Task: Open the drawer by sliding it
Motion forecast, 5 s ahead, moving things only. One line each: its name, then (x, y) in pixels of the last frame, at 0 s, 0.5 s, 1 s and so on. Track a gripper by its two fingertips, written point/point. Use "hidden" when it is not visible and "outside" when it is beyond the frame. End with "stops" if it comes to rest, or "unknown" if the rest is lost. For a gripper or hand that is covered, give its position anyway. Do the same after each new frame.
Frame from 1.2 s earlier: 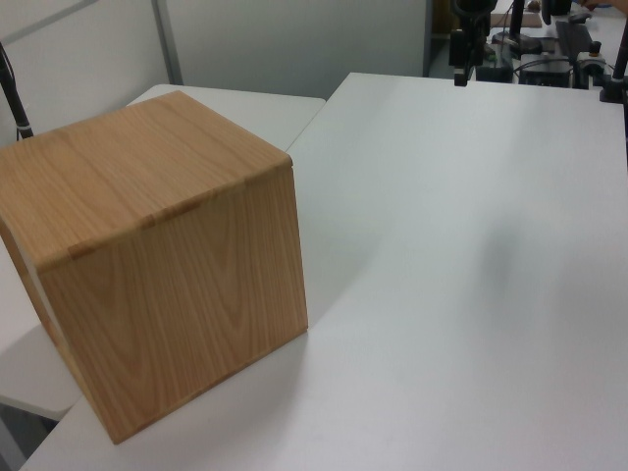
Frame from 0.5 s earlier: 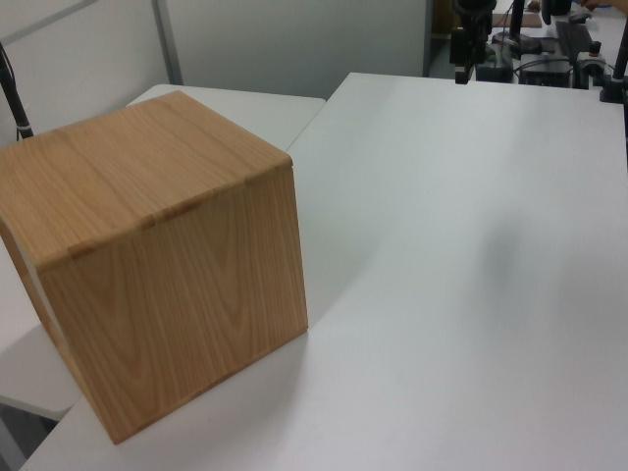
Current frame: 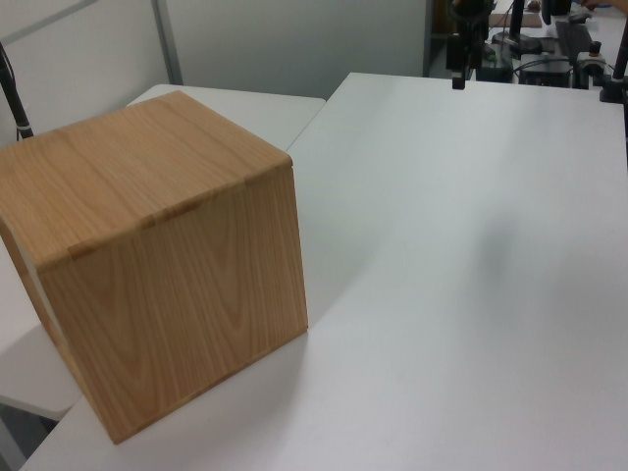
gripper: (473, 70)/(457, 90) (449, 80)/(426, 97) (412, 91)/(377, 97) (345, 109)/(305, 94) (309, 133)/(270, 110) (286, 137)/(249, 113) (273, 150)/(245, 131) (262, 146)/(251, 139) (260, 146)/(252, 141) (258, 152)/(246, 145) (255, 151)/(249, 148)

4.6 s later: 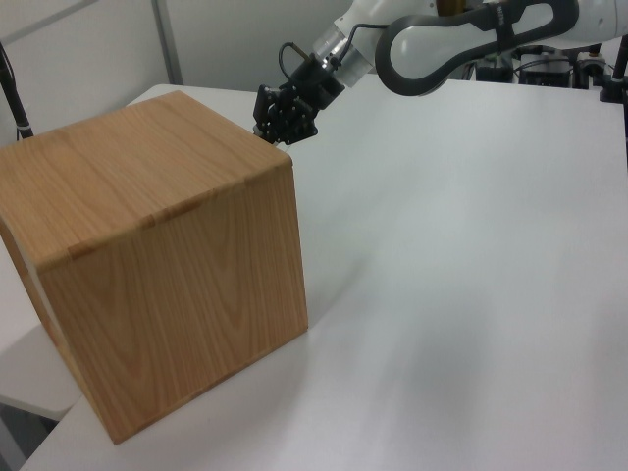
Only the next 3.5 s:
wooden drawer: (199, 187) (202, 186) (219, 179) (256, 163) (288, 149) (309, 140) (315, 138) (315, 138)
gripper: (255, 151)/(248, 147) (255, 151)/(249, 148) (269, 146)/(263, 142) (310, 131)/(305, 128) (334, 118)/(328, 115) (359, 110)/(347, 104) (388, 93)/(358, 81) (438, 60)/(408, 58)

